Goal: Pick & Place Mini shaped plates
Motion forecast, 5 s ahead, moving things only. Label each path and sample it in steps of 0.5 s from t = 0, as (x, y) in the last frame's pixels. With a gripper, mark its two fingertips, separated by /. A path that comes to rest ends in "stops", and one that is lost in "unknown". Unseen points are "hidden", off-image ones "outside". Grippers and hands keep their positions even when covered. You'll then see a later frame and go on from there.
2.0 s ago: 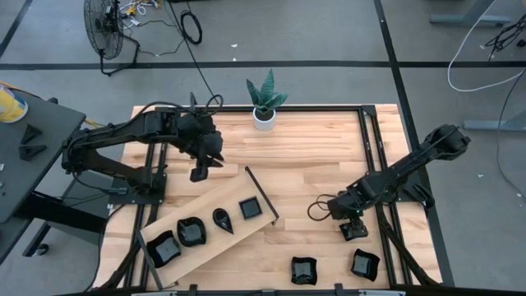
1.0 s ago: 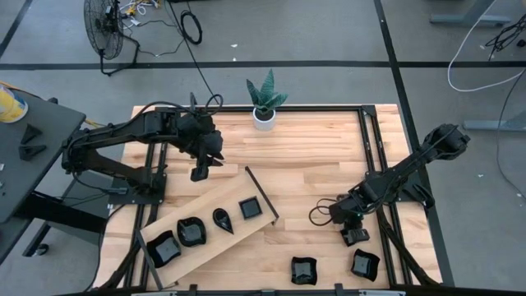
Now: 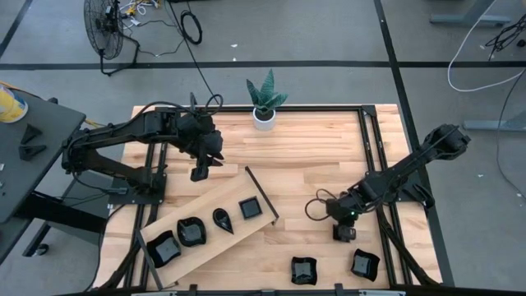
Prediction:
small black square plate: (341, 233) (333, 230) (330, 229) (330, 229) (330, 229) (329, 232) (311, 219) (293, 181) (283, 154) (261, 153) (240, 152)
robot's left gripper: (223, 159)/(222, 165) (222, 160)/(221, 166) (221, 160)/(220, 166) (221, 160)/(220, 166) (221, 160)/(220, 166) (221, 160)/(220, 166) (221, 160)/(220, 166) (218, 162)/(217, 168) (221, 145)/(221, 150) (219, 146)/(220, 149) (214, 139)/(216, 141)
robot's right gripper: (339, 226)/(339, 226) (330, 220)/(330, 220) (330, 222)/(330, 220) (329, 224)/(330, 215) (328, 225)/(328, 220) (328, 224)/(328, 224) (313, 211)/(313, 211) (298, 177)/(298, 177) (293, 149)/(293, 149) (272, 146)/(272, 146) (244, 148)/(244, 148)

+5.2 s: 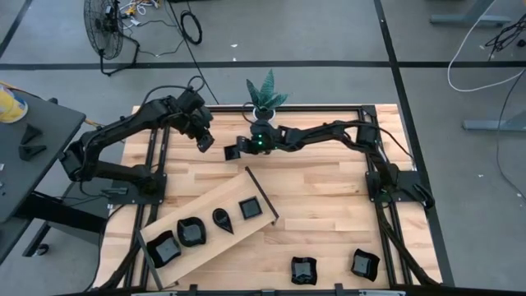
robot's left gripper: (213, 137)/(215, 140) (209, 135)/(212, 139) (209, 135)/(212, 138) (208, 136)/(216, 137) (218, 143)/(227, 141) (224, 151)/(233, 149) (227, 161)/(237, 161) (229, 160)/(234, 159) (231, 159)/(231, 159) (231, 160)/(231, 160) (225, 147)/(225, 147)
robot's right gripper: (238, 148)/(238, 148) (241, 149)/(241, 150) (238, 153)/(243, 153) (247, 155)/(252, 151) (268, 139)/(272, 133) (274, 134)/(279, 128) (275, 135)/(279, 129) (275, 135)/(279, 129) (275, 136)/(279, 130) (274, 140)/(278, 134) (274, 144)/(277, 138)

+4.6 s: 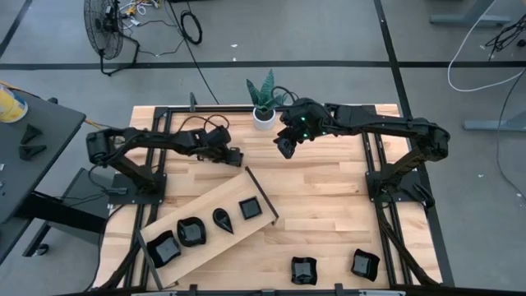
small black square plate: (235, 159) (230, 150) (235, 167) (243, 188) (248, 203) stops
robot's left gripper: (231, 158)/(231, 158) (226, 150)/(226, 150) (233, 165)/(233, 165) (240, 185)/(240, 185) (244, 197)/(244, 197) (245, 198)/(246, 199) (244, 192)/(246, 198) (245, 186)/(247, 192) (244, 192)/(247, 200) (244, 195)/(246, 201) (246, 197)/(246, 197)
robot's right gripper: (274, 141)/(278, 135) (274, 145)/(278, 138) (275, 145)/(279, 139) (285, 149)/(288, 142) (287, 149)/(290, 142) stops

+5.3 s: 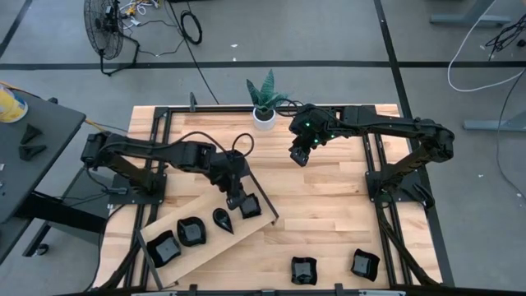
black wavy-edged square dish: (304, 271) (304, 271) (304, 271) (304, 271) (304, 271) (304, 271) (304, 271) (304, 271) (304, 271) (304, 272) (305, 253)
robot's left gripper: (246, 196)/(246, 197) (247, 200)/(247, 200) (248, 196)/(249, 200) (236, 177)/(238, 184) (229, 178)/(230, 185) (217, 185)/(217, 192) (203, 170)/(204, 177) stops
robot's right gripper: (290, 151)/(293, 144) (290, 151)/(293, 144) (290, 151)/(293, 144) (305, 178)/(307, 170) (312, 210)/(315, 202) (312, 238)/(315, 229) (316, 269)/(323, 266) (318, 270)/(326, 270) (312, 266)/(320, 266) (312, 266)/(315, 266) (310, 265)/(311, 265)

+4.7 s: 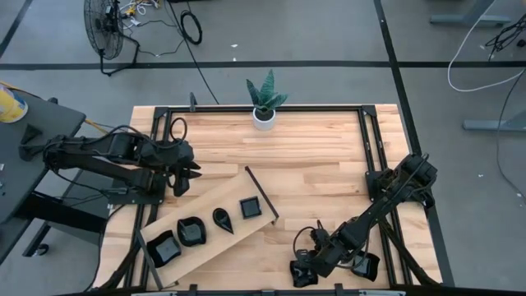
black wavy-edged square dish: (303, 273) (306, 240) (309, 207) (297, 170) (270, 145) (248, 145) (241, 149) (240, 153) stops
robot's left gripper: (201, 169)/(202, 175) (201, 169)/(202, 175) (202, 167)/(203, 174) (202, 159)/(204, 165) (201, 155)/(204, 161) (199, 148)/(203, 153) (199, 147)/(203, 152) (199, 147)/(203, 152) (199, 147)/(203, 152) (199, 142)/(204, 146) (203, 141)/(217, 144)
robot's right gripper: (311, 265)/(311, 265) (314, 253)/(314, 253) (324, 204)/(324, 204) (308, 157)/(308, 157) (276, 139)/(276, 139) (257, 144)/(257, 144) (245, 145)/(245, 145) (248, 149)/(248, 149) (246, 150)/(247, 151) (238, 150)/(245, 150) (245, 153)/(250, 151)

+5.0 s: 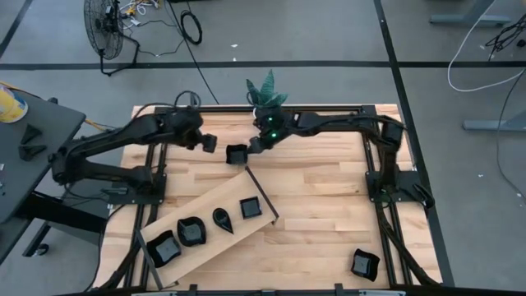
black wavy-edged square dish: (237, 154) (237, 154) (237, 154) (237, 154) (237, 154) (234, 154) (231, 155) (215, 152) (192, 163) (168, 192) (160, 220)
robot's left gripper: (203, 141)/(217, 144) (216, 141)/(229, 144) (221, 148)/(234, 151) (224, 147)/(233, 149) (225, 150)/(232, 152) (228, 150)/(229, 150) (227, 149)/(227, 149) (217, 136)/(217, 136) (194, 151)/(194, 151) (169, 183)/(169, 183) (171, 206)/(171, 206)
robot's right gripper: (245, 153)/(250, 151) (274, 135)/(279, 130) (279, 133)/(284, 128) (281, 138)/(287, 134) (278, 135)/(283, 131) (278, 135)/(283, 131) (278, 135)/(283, 132) (278, 135)/(283, 131) (278, 135)/(282, 131) (276, 141)/(281, 136) (275, 146)/(279, 140)

